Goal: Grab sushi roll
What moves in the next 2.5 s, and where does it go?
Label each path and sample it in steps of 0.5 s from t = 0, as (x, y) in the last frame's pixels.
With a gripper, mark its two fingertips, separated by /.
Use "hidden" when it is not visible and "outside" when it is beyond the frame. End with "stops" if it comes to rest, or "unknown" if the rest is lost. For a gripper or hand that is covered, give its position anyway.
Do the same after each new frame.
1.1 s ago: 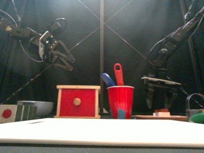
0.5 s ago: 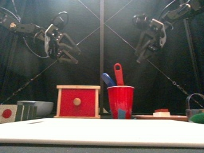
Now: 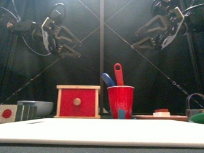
robot's left gripper: (76, 52)/(74, 42) (72, 55)/(71, 47) (61, 63)/(66, 53) (19, 84)/(38, 78) (13, 104)/(35, 103) (9, 107)/(30, 106)
robot's right gripper: (139, 34)/(135, 46) (141, 37)/(136, 48) (141, 39)/(136, 49) (138, 50)/(134, 58) (138, 51)/(134, 59) (141, 54)/(137, 62)

